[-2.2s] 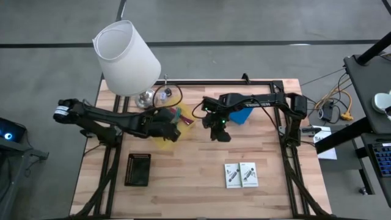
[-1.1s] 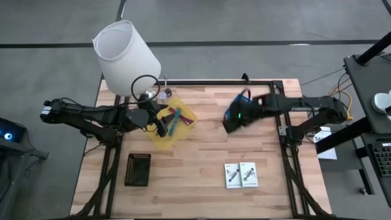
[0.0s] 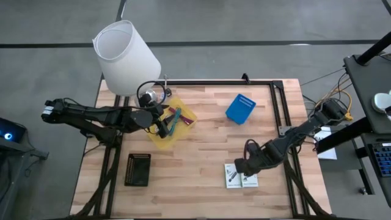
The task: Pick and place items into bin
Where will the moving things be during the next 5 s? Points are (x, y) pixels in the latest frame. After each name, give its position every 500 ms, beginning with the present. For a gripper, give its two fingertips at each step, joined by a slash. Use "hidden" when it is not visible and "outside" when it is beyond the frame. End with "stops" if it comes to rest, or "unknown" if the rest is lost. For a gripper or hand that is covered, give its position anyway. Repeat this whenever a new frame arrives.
white product box: (248, 174) (248, 174) (248, 174) (248, 174) (248, 174) (247, 175) (246, 176) (237, 162) (228, 149) (222, 135) (231, 117)
robot's right gripper: (245, 169)/(252, 168) (243, 169)/(251, 167) (249, 174)/(256, 173) (253, 174)/(260, 173) (252, 175)/(258, 174) (250, 176)/(256, 176) (252, 177)/(253, 177) (247, 178)/(247, 178) (231, 158)/(231, 158) (225, 132)/(225, 132) (230, 108)/(230, 108)

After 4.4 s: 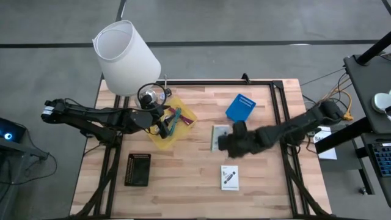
white product box: (221, 138) (229, 121) (238, 104) (242, 100) (242, 102) (241, 106) (241, 108) stops
robot's right gripper: (226, 137)/(226, 137) (227, 112)/(227, 112) (240, 96)/(240, 96) (240, 97)/(240, 96) (237, 96)/(237, 96) (234, 101)/(234, 101) (235, 104)/(234, 103) (237, 103)/(233, 101) (226, 100)/(226, 96) (220, 111)/(222, 108) (219, 140)/(221, 139)

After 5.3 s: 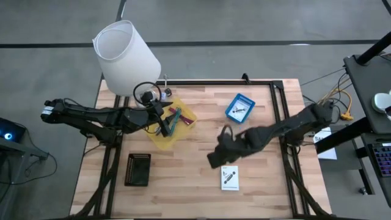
white product box: (230, 178) (230, 178) (230, 178) (230, 178) (231, 178) (231, 179) (231, 181) (233, 171) (238, 150) (237, 121) (237, 108)
robot's right gripper: (217, 160)/(220, 159) (216, 178)/(223, 177) (215, 174)/(221, 174) (216, 173)/(221, 172) (219, 175)/(224, 174) (220, 179)/(223, 178) (222, 180)/(222, 180) (220, 178)/(220, 178) (230, 153)/(230, 153) (231, 122)/(231, 122) (237, 108)/(237, 108)

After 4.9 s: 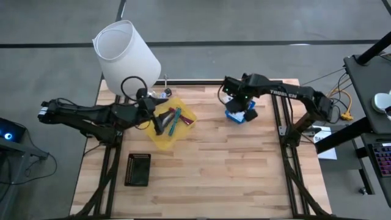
robot's right gripper: (236, 109)/(236, 109) (243, 107)/(243, 107) (247, 111)/(247, 111) (246, 112)/(245, 111) (245, 111)/(241, 108) (242, 111)/(239, 105) (201, 99)/(202, 95) (195, 106)/(196, 101) (189, 75)/(191, 71) (189, 75)/(191, 71) (191, 80)/(193, 76)

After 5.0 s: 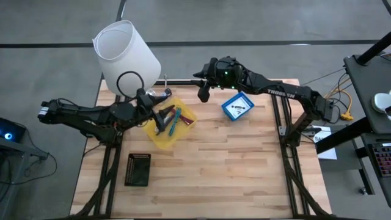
robot's left gripper: (168, 95)/(173, 103) (161, 92)/(166, 99) (172, 97)/(176, 105) (194, 86)/(200, 94) (210, 84)/(218, 90) (208, 85)/(214, 91) (211, 86)/(213, 94) (194, 90)/(193, 98) (182, 82)/(183, 89) (178, 83)/(180, 90) (181, 86)/(183, 93)
robot's right gripper: (191, 80)/(193, 76) (188, 78)/(191, 71) (197, 78)/(200, 71) (221, 67)/(225, 62) (246, 62)/(251, 56) (247, 69)/(252, 63) (246, 70)/(250, 64) (243, 75)/(247, 71) (238, 80)/(243, 76) stops

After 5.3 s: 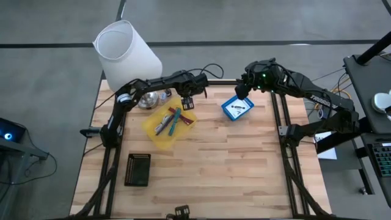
teal utility knife: (175, 122) (175, 122) (175, 122) (175, 122) (175, 122) (175, 122) (175, 122) (175, 122) (175, 123) (176, 124) (177, 130)
red utility knife: (181, 116) (181, 116) (181, 116) (181, 116) (181, 116) (181, 116) (181, 116) (181, 116) (182, 117) (183, 119) (185, 125)
robot's left gripper: (186, 90)/(187, 97) (177, 94)/(178, 102) (170, 96)/(173, 103) (166, 93)/(171, 99) (163, 96)/(169, 100) (162, 95)/(170, 97) (160, 96)/(167, 96) (157, 97)/(164, 97) (160, 96)/(167, 96) (162, 98)/(169, 98) (162, 98)/(169, 99)
robot's right gripper: (237, 80)/(240, 77) (237, 80)/(240, 77) (237, 80)/(240, 77) (237, 81)/(240, 78) (237, 81)/(240, 78) (238, 83)/(241, 80) (240, 85)/(243, 82) stops

